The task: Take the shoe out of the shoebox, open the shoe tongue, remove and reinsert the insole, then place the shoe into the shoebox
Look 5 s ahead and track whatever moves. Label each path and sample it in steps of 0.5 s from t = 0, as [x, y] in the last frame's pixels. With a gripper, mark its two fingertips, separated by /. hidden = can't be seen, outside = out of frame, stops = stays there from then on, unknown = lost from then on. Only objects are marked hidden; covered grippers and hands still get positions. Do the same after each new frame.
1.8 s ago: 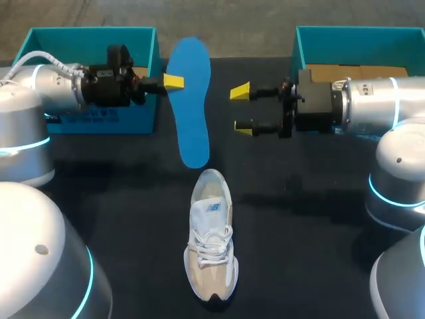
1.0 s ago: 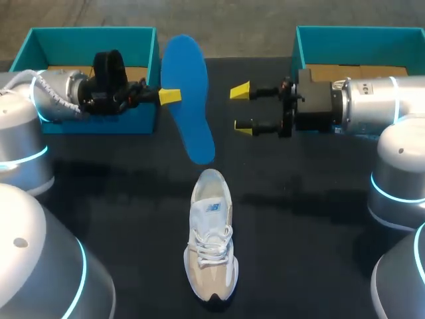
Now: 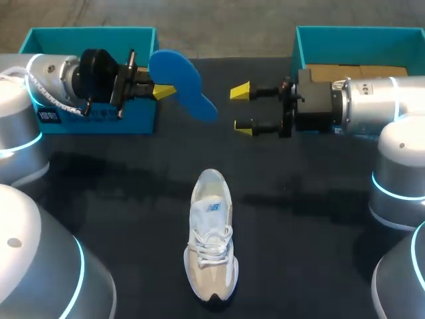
black and blue insole: [181, 84] [176, 101] [177, 112] [178, 123] [189, 116] [193, 109] stops
robot's left gripper: [175, 84]/[174, 87] [172, 98]/[172, 101] [177, 116]/[177, 119] [172, 122]/[172, 124] [181, 116]/[181, 117] [186, 107]/[186, 109] stops
robot's right gripper: [230, 96]/[234, 123] [230, 96]/[234, 123] [230, 96]/[234, 123] [230, 96]/[234, 123] [230, 96]/[234, 123] [230, 96]/[234, 123] [215, 96]/[222, 118] [200, 104]/[206, 119] [189, 109]/[194, 118] [190, 109]/[193, 116] [193, 112]/[194, 116]

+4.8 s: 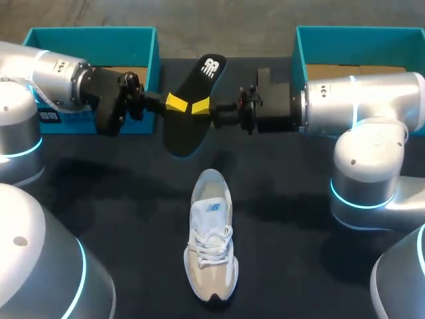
black and blue insole: [193, 108] [194, 107] [195, 107] [199, 109] [202, 110] [201, 111] [200, 118] [199, 124] [200, 127] [206, 133] [211, 137]
robot's left gripper: [186, 108]/[186, 109] [185, 107]/[186, 110] [173, 104]/[173, 120] [153, 114]/[146, 135] [153, 106]/[142, 132] [154, 107]/[143, 133] [159, 120]/[146, 144] [166, 126]/[153, 150] [168, 130]/[154, 152] [186, 141]/[166, 160] [192, 144]/[170, 164]
robot's right gripper: [192, 110]/[195, 117] [193, 113]/[193, 114] [197, 118]/[197, 119] [203, 126]/[203, 126] [203, 121]/[203, 122] [202, 122]/[202, 123] [201, 136]/[202, 135] [201, 142]/[202, 142] [202, 145]/[202, 145] [212, 154]/[212, 153] [215, 156]/[215, 156]

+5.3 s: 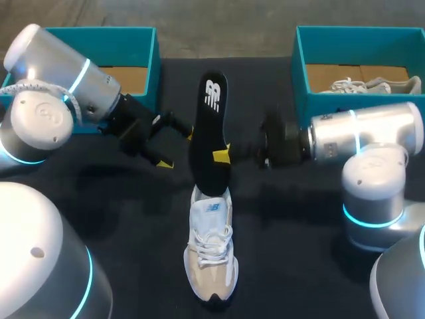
black and blue insole: [211, 138] [210, 144] [206, 149] [205, 151] [205, 153] [206, 154] [208, 156] [209, 160] [209, 163] [209, 165] [209, 168]
robot's left gripper: [197, 143]/[174, 163] [197, 143]/[173, 163] [194, 144]/[173, 168] [200, 144]/[178, 167] [200, 147]/[177, 166] [201, 147]/[177, 165] [202, 148]/[178, 166] stops
robot's right gripper: [214, 155]/[215, 155] [213, 162]/[213, 161] [210, 166]/[210, 166] [208, 168]/[209, 167] [209, 169]/[209, 168] [210, 170]/[210, 170] [212, 172]/[213, 171] [212, 177]/[212, 176] [212, 179]/[212, 179] [212, 181]/[213, 181] [213, 184]/[213, 183]

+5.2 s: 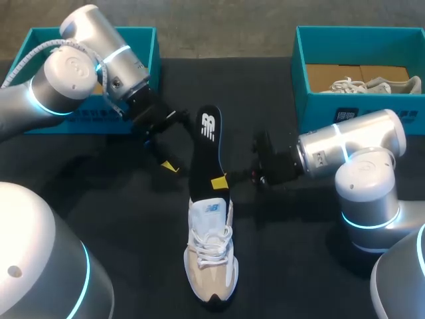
black and blue insole: [209, 169] [209, 172] [210, 174] [209, 178] [207, 184] [205, 185] [206, 184] [207, 183] [208, 184] [208, 185] [209, 191]
robot's right gripper: [213, 185]/[213, 184] [213, 188]/[213, 188] [215, 192]/[215, 191] [213, 195]/[213, 195] [214, 204]/[214, 204] [212, 204]/[212, 204] [211, 202]/[212, 199] [211, 193]/[212, 191] [210, 180]/[211, 179] [210, 180]/[210, 179] [211, 189]/[211, 189]

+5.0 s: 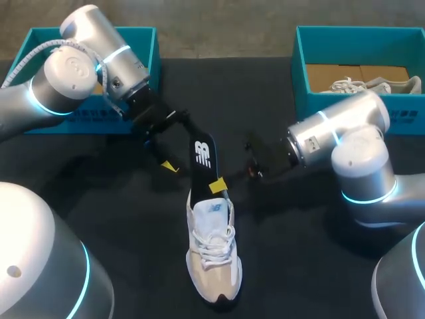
black and blue insole: [209, 191] [209, 201] [209, 206] [209, 206] [209, 205] [210, 211] [211, 220] [212, 224] [212, 224] [213, 226] [213, 232]
robot's right gripper: [211, 189]/[211, 189] [212, 201]/[212, 200] [212, 206]/[212, 206] [207, 195]/[208, 193] [208, 181]/[208, 180] [209, 184]/[209, 184] [210, 197]/[210, 197] [211, 205]/[211, 205] [209, 192]/[209, 191] [207, 185]/[207, 185] [209, 197]/[209, 197]

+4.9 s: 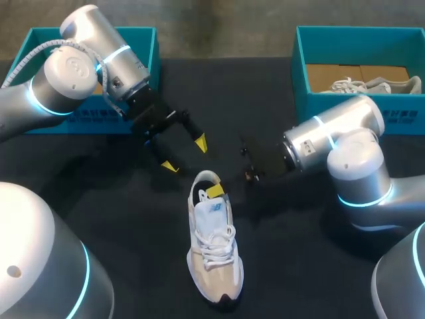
robot's left gripper: [204, 151]/[178, 168] [204, 151]/[178, 168] [204, 151]/[178, 168] [204, 151]/[178, 168] [204, 151]/[178, 168] [202, 143]/[177, 161] [177, 129]/[153, 149] [151, 127]/[125, 146] [146, 124]/[119, 143] [144, 120]/[115, 137] [132, 116]/[103, 134]
robot's right gripper: [208, 195]/[208, 195] [211, 200]/[211, 200] [206, 191]/[208, 187] [206, 182]/[207, 178] [206, 175]/[209, 171] [210, 175]/[210, 175] [203, 181]/[203, 181] [195, 182]/[195, 182] [195, 184]/[195, 184] [202, 183]/[202, 183] [204, 185]/[204, 185]

